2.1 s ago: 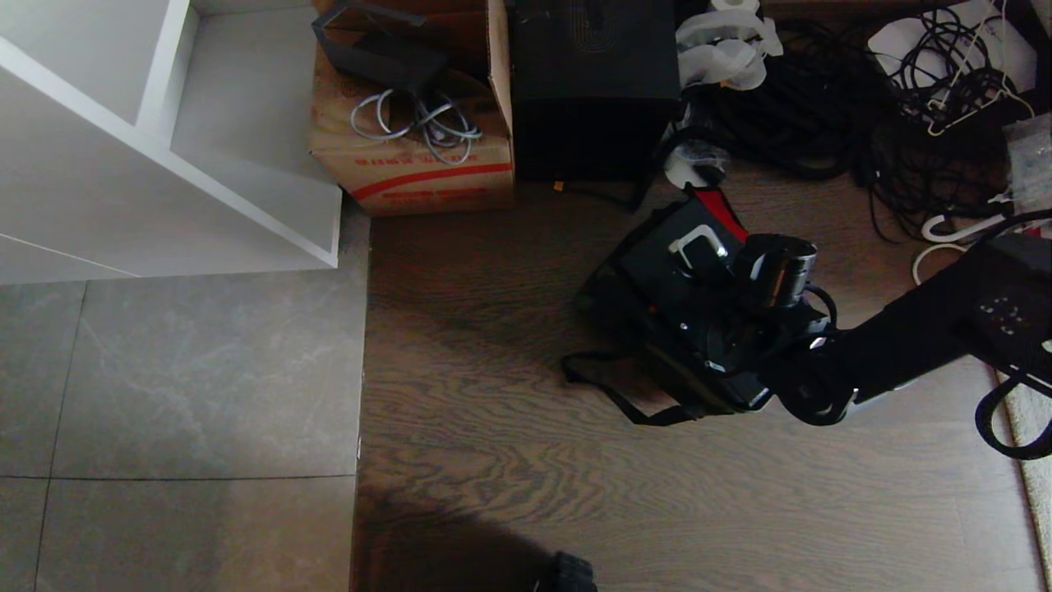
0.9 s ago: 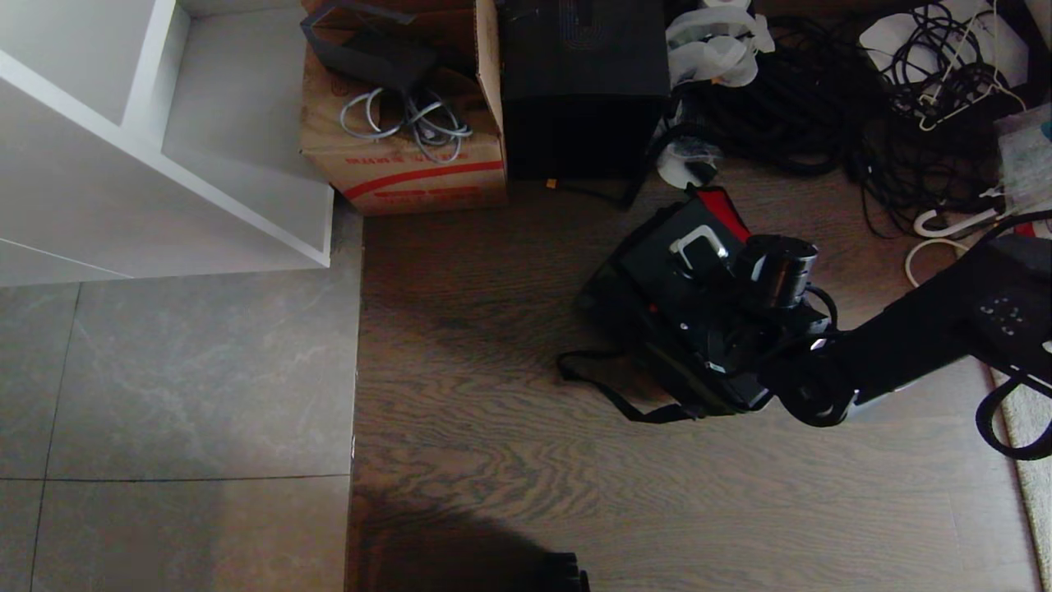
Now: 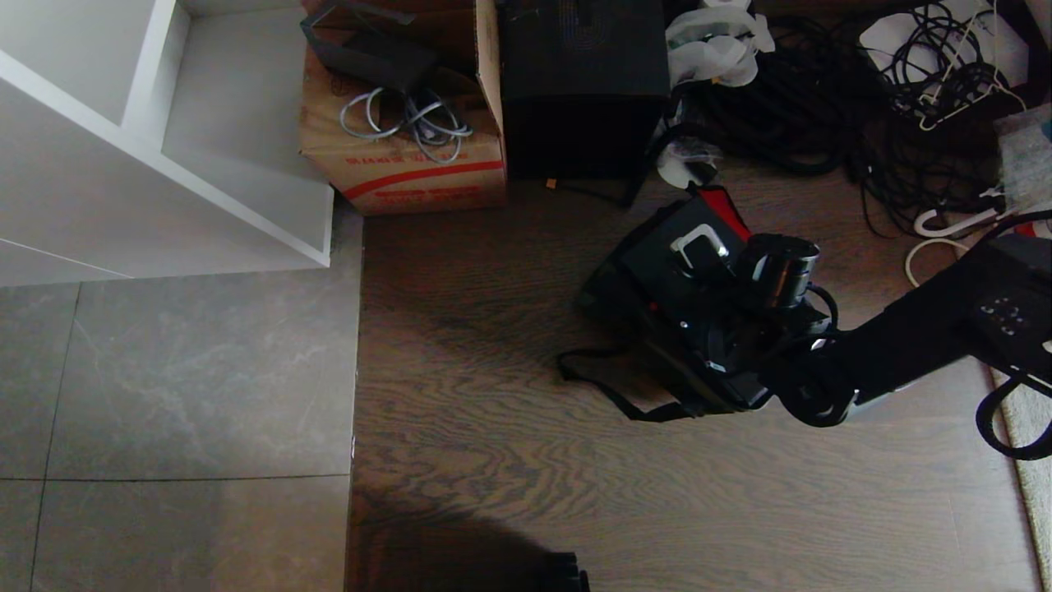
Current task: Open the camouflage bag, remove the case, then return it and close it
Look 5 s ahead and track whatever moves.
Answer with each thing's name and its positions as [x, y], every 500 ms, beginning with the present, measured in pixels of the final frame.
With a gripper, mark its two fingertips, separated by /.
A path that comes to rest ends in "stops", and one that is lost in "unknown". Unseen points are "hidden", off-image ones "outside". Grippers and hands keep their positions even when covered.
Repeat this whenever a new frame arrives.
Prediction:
black hard case: [712, 296] [712, 296] [712, 296] [712, 295] [712, 294] [712, 294] [712, 295] [709, 300] [705, 306] [700, 313] [693, 325]
robot's right gripper: [745, 247]/[754, 242] [745, 246]/[754, 241] [745, 246]/[754, 241] [744, 247]/[753, 242] [746, 245]/[755, 240] [746, 245]/[755, 240] [745, 247]/[754, 242] [744, 249]/[753, 244] [741, 255]/[750, 250] [726, 266]/[734, 260] [716, 288]/[723, 282]

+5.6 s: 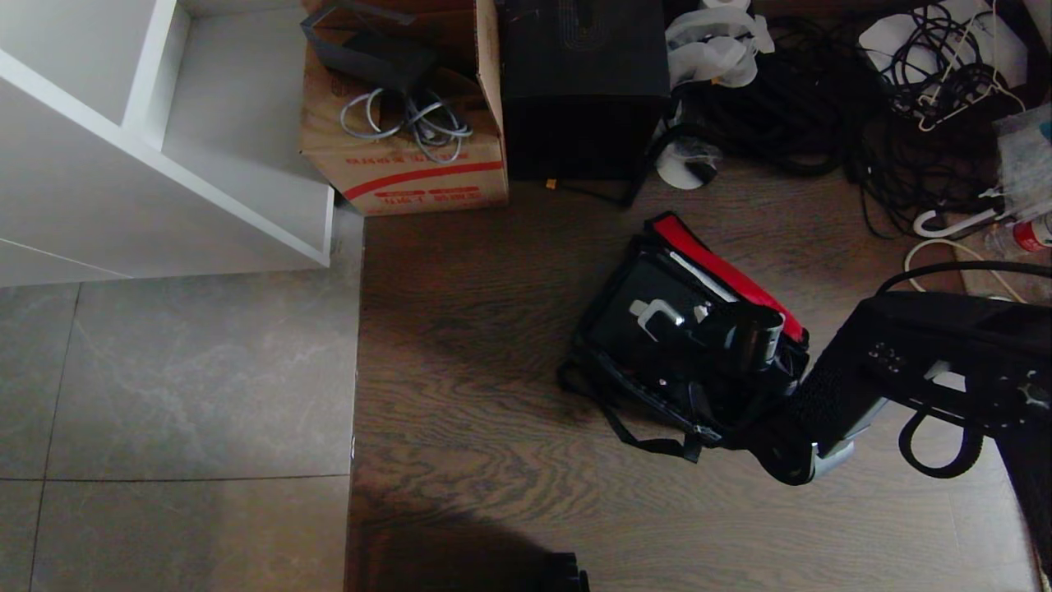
camouflage bag with red lining: [685, 335] [685, 327] [684, 318] [684, 313] [685, 316] [685, 318] [685, 321] [685, 324] [684, 327] stops
black hard case: [684, 339] [688, 327] [692, 315] [695, 309] [693, 313] [691, 317] [689, 322] [688, 327] [686, 332] stops
robot's right gripper: [696, 300]/[703, 294] [699, 282]/[706, 276] [709, 264]/[715, 257] [720, 245]/[727, 238] [715, 254]/[722, 247] [701, 271]/[708, 264] [693, 287]/[700, 280] [691, 299]/[697, 292] [698, 304]/[704, 297] [691, 322]/[718, 291] [690, 343]/[727, 299]

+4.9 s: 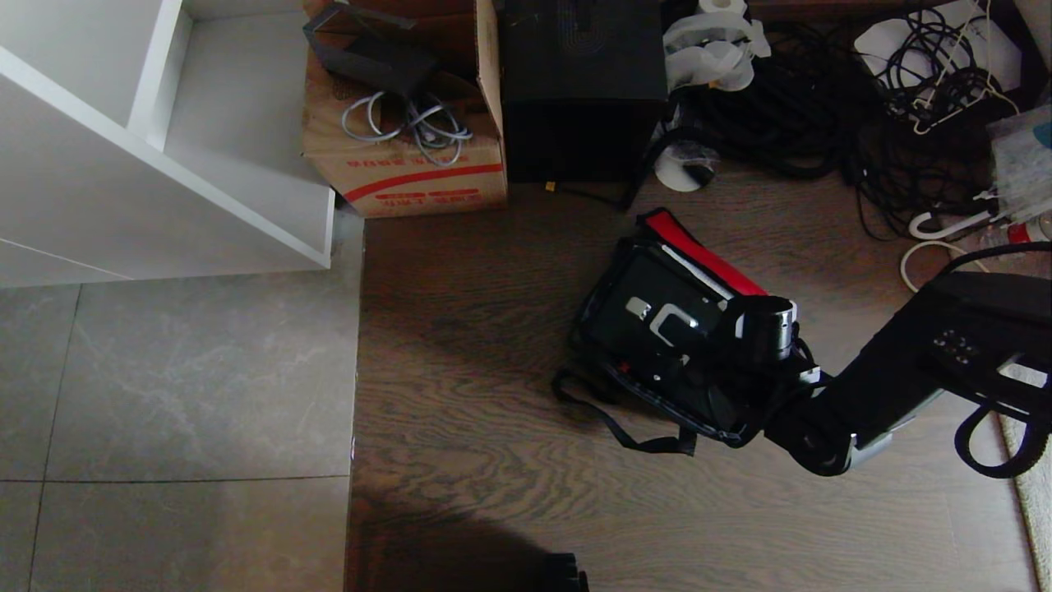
camouflage bag with red lining: [682, 332] [682, 332] [682, 332] [682, 332] [682, 332] [682, 332] [683, 332] [685, 329] [685, 321] [695, 325] [691, 306]
black hard case: [682, 337] [682, 337] [682, 337] [682, 337] [682, 337] [682, 337] [682, 337] [685, 333] [689, 321] [695, 324] [700, 296]
robot's right gripper: [688, 340]/[723, 298] [687, 358]/[733, 311] [688, 360]/[744, 316] [681, 360]/[741, 321] [679, 356]/[739, 318] [678, 347]/[733, 309] [687, 335]/[740, 299] [705, 311]/[759, 279] [716, 302]/[750, 281] [730, 294]/[735, 291] [737, 269]/[743, 265]

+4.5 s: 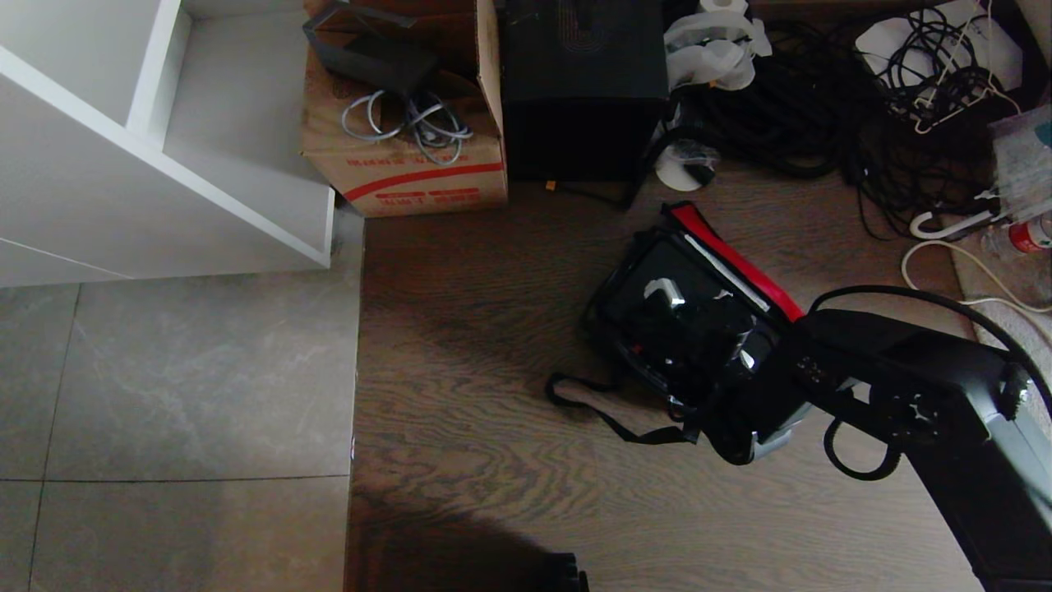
camouflage bag with red lining: [695, 326] [690, 305] [685, 285] [709, 285] [690, 288] stops
black hard case: [695, 324] [700, 294] [705, 263] [721, 263] [710, 268] stops
robot's right gripper: [730, 294]/[736, 291] [738, 266]/[744, 262] [753, 211]/[761, 206] [759, 205]/[767, 199] [750, 214]/[759, 210] [738, 232]/[747, 228] [740, 226]/[749, 221] stops

